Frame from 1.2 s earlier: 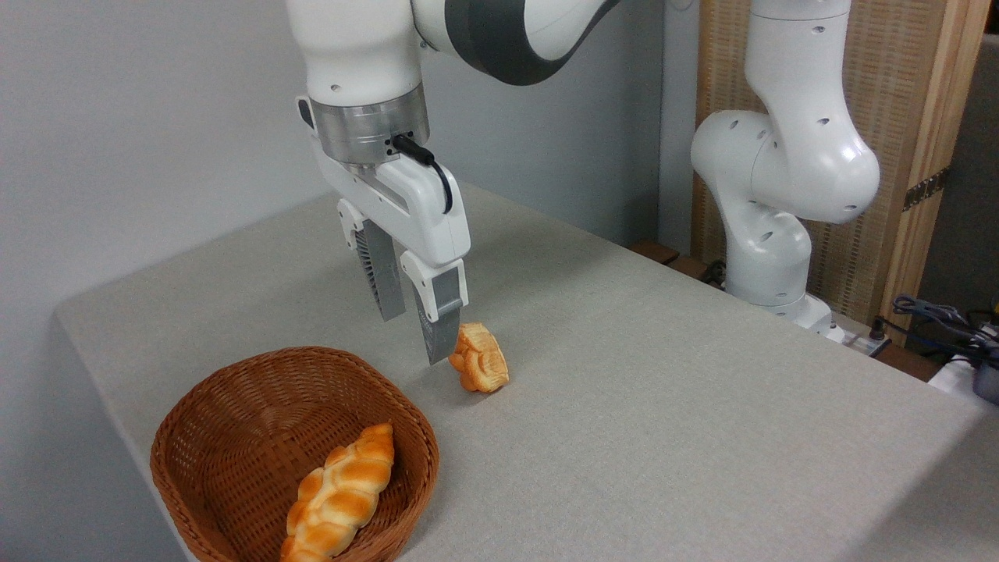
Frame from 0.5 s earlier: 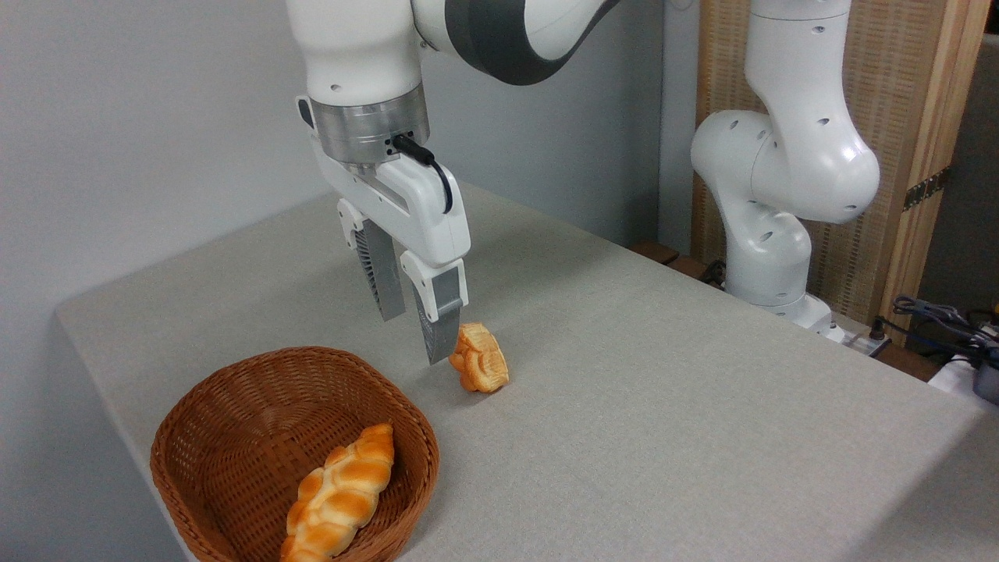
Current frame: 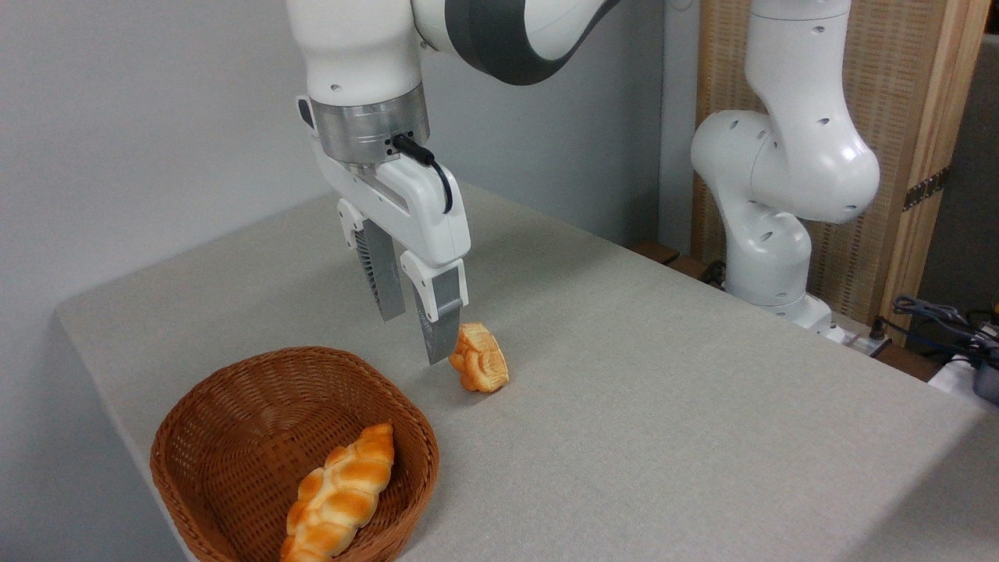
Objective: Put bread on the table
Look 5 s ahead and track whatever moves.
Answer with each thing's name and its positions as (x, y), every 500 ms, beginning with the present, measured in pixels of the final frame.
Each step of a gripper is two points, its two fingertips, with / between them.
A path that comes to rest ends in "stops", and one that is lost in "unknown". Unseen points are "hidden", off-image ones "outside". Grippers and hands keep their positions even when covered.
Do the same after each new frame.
long braided bread: (337, 498) (337, 498) (337, 498) (337, 498) (337, 499) (339, 504) (339, 506) (336, 506) (334, 503) (361, 459) (388, 416)
robot gripper: (389, 318)/(435, 362) (361, 329)/(415, 370) (326, 351)/(389, 390) (282, 410)/(359, 445) (293, 452)/(367, 480) (309, 479)/(381, 501) (309, 481)/(379, 503) (322, 481)/(365, 498) (317, 476)/(361, 493) (346, 428)/(389, 446) (375, 380)/(417, 400)

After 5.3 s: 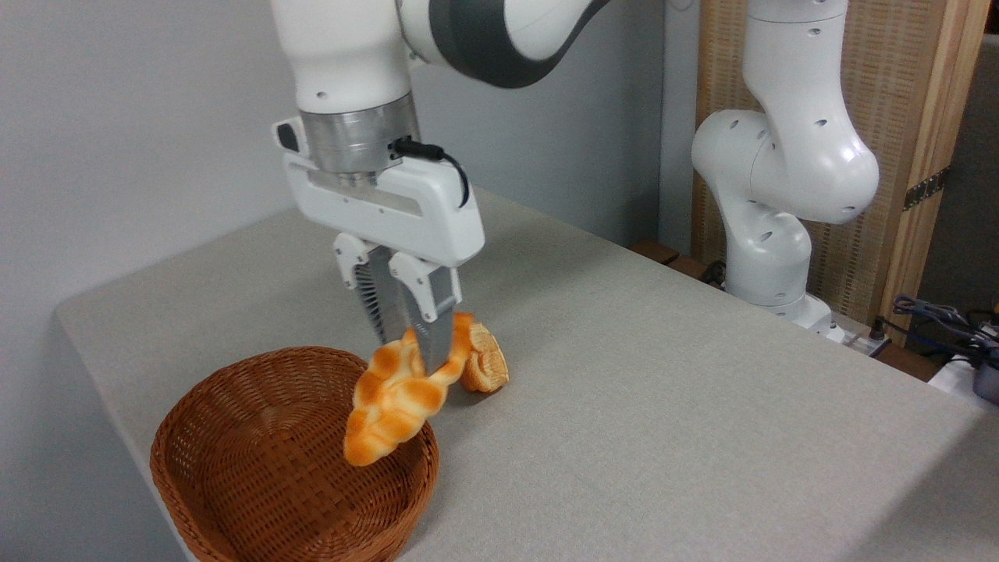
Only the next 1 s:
long braided bread: (404, 390) (493, 368) (514, 370)
robot gripper: (392, 351)/(434, 372) (485, 342)/(515, 365) (510, 343)/(534, 367)

